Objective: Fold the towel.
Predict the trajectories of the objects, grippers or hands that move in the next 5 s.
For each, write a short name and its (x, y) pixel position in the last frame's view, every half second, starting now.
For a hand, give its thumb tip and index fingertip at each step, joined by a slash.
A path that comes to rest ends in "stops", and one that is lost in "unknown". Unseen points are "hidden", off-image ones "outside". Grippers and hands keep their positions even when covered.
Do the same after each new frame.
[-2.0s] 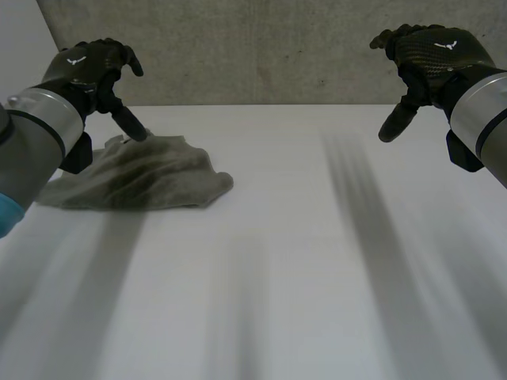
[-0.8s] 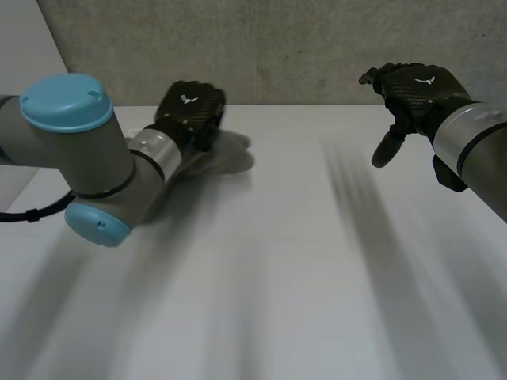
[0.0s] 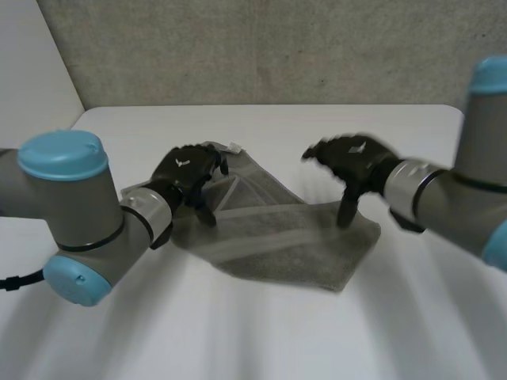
gray towel: (257, 222) (257, 222) (299, 220) (299, 220) (299, 220) (299, 214) (308, 203) (267, 131) (264, 157) (258, 194) (259, 193)
left robot hand: (212, 223)/(226, 173) (191, 234)/(204, 185) (185, 207)/(196, 159) (221, 222)/(240, 177) (232, 222)/(249, 184) (236, 208)/(246, 196) (220, 172)/(231, 161) (190, 40)/(205, 29) (197, 167)/(212, 150) (197, 243)/(206, 225) (210, 248)/(220, 223)
right robot hand: (342, 225)/(303, 157) (305, 259)/(280, 230) (443, 253)/(412, 218) (314, 295)/(268, 227) (315, 277)/(292, 258) (361, 244)/(345, 225) (378, 181)/(364, 160) (362, 102)/(347, 84) (363, 184)/(346, 165) (385, 225)/(376, 212) (400, 213)/(393, 200)

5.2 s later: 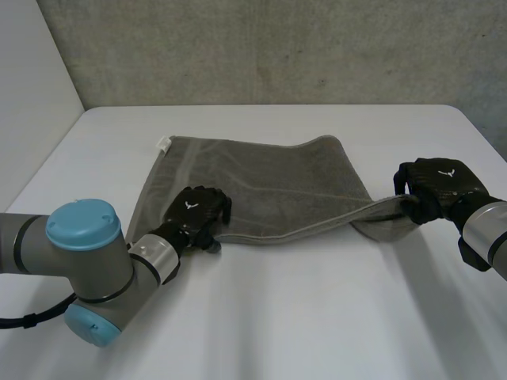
left robot hand: (215, 249)/(226, 222) (198, 254)/(212, 224) (133, 261)/(146, 233) (123, 260)/(135, 232) (127, 246)/(137, 225) (131, 232)/(139, 217) (131, 233)/(140, 219) (124, 249)/(136, 227) (120, 254)/(133, 227) (124, 245)/(134, 226) (128, 244)/(139, 226)
right robot hand: (406, 207)/(399, 195) (404, 210)/(398, 197) (402, 214)/(395, 202) (401, 217)/(394, 205) (400, 218)/(394, 206) (400, 219)/(393, 207) (399, 220)/(392, 208) (398, 221)/(392, 209) (397, 222)/(391, 210) stops

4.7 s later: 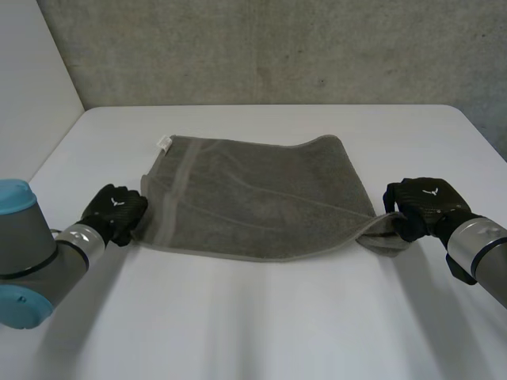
gray towel: (259, 199) (259, 199) (259, 199) (317, 142) (290, 240) (287, 242) (286, 236) (291, 204) (271, 157) (276, 175) (284, 162)
left robot hand: (127, 241)/(135, 226) (129, 247)/(142, 226) (132, 233)/(142, 217) (90, 59)/(97, 50) (132, 198)/(139, 188) (136, 218)/(144, 203) (141, 205)/(150, 187) (126, 117)/(133, 104) (82, 88)/(87, 77) (61, 108)/(63, 96) (105, 67)/(109, 55)
right robot hand: (396, 225)/(390, 212) (395, 226)/(388, 214) (395, 224)/(389, 211) (469, 43)/(461, 24) (410, 192)/(395, 176) (399, 227)/(385, 212) (397, 229)/(383, 213) (411, 140)/(398, 123) (421, 125)/(409, 109) (435, 154)/(417, 133) (412, 86)/(399, 70)

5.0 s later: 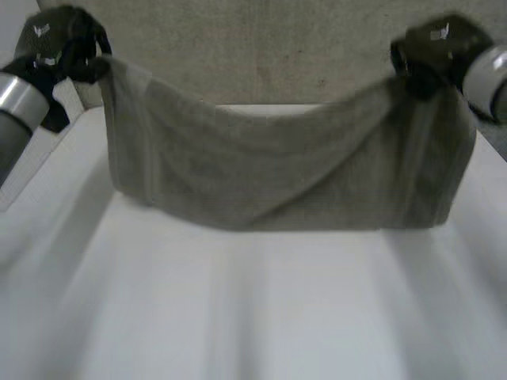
gray towel: (284, 162) (260, 127) (262, 150) (265, 174) (265, 193) (263, 200) (264, 203) (275, 203) (287, 206) (289, 209) (290, 212)
left robot hand: (105, 67)/(109, 55) (83, 78)/(88, 66) (97, 100)/(101, 89) (111, 122)/(113, 112) (123, 143)/(123, 129) (118, 152)/(114, 117) (123, 175)/(119, 131) (129, 190)/(127, 143) (130, 192)/(127, 143) (131, 194)/(129, 145) (132, 196)/(131, 146)
right robot hand: (412, 86)/(399, 70) (380, 97)/(367, 82) (377, 120)/(363, 104) (373, 142)/(359, 126) (368, 168)/(348, 141) (367, 179)/(336, 121) (399, 212)/(373, 158) (437, 226)/(419, 193) (444, 220)/(430, 197) (416, 229)/(397, 200) (388, 238)/(364, 203)

